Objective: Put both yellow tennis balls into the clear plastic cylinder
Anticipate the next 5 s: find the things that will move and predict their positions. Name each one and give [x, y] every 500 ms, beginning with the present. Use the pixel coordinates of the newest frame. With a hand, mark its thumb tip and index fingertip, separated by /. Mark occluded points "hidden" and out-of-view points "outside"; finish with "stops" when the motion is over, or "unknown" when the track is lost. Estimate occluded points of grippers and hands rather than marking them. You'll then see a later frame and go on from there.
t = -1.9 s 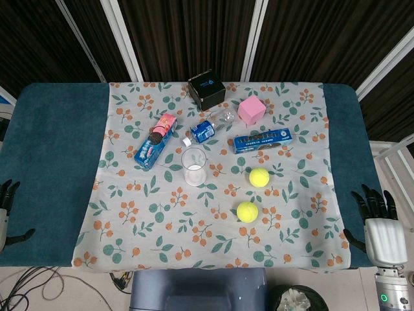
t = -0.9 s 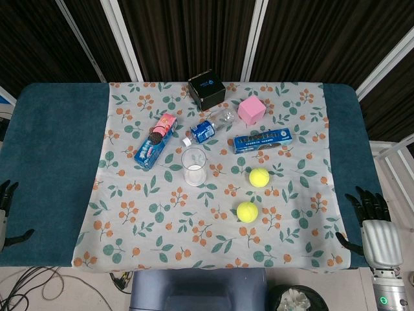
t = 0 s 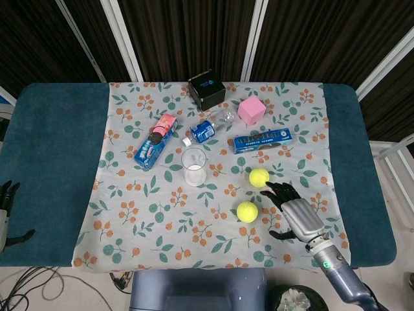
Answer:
yellow tennis ball: [247, 212] [247, 212] [247, 212] [246, 213] [243, 211] [247, 199] [239, 156] [211, 151] [199, 152] [196, 167] [195, 172]
left robot hand: [35, 231]/[19, 183] [34, 230]/[18, 183] [34, 231]/[18, 183] [34, 231]/[19, 183] [32, 231]/[17, 183] [32, 231]/[16, 184] [30, 231]/[14, 184] [29, 230]/[12, 183] stops
right robot hand: [269, 232]/[261, 192] [250, 231]/[238, 194] [251, 235]/[239, 199] [245, 229]/[235, 201] [238, 221]/[233, 203] [243, 209]/[237, 191] [234, 167]/[228, 147] [206, 163]/[200, 142] [194, 165]/[186, 141] [195, 171]/[185, 138] [238, 171]/[231, 135]

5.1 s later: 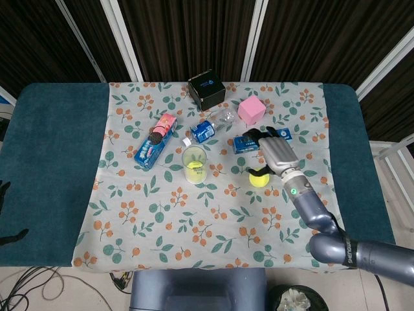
yellow tennis ball: [259, 178] [259, 178] [259, 178] [259, 178] [258, 178] [256, 177] [252, 160] [231, 141] [204, 145] [195, 157] [195, 164]
left robot hand: [28, 229]/[10, 182] [30, 231]/[13, 183] [29, 230]/[12, 183] [28, 230]/[11, 183] [27, 229]/[9, 183] [26, 230]/[7, 183] [25, 230]/[6, 183] [24, 230]/[4, 183] [22, 229]/[2, 182] stops
right robot hand: [248, 170]/[243, 135] [275, 188]/[272, 154] [266, 193]/[263, 161] [258, 192]/[254, 161] [253, 190]/[249, 165] [250, 187]/[247, 169] [245, 169]/[243, 150] [224, 152]/[221, 130] [199, 157]/[194, 134] [189, 166]/[182, 139] [204, 164]/[195, 130]

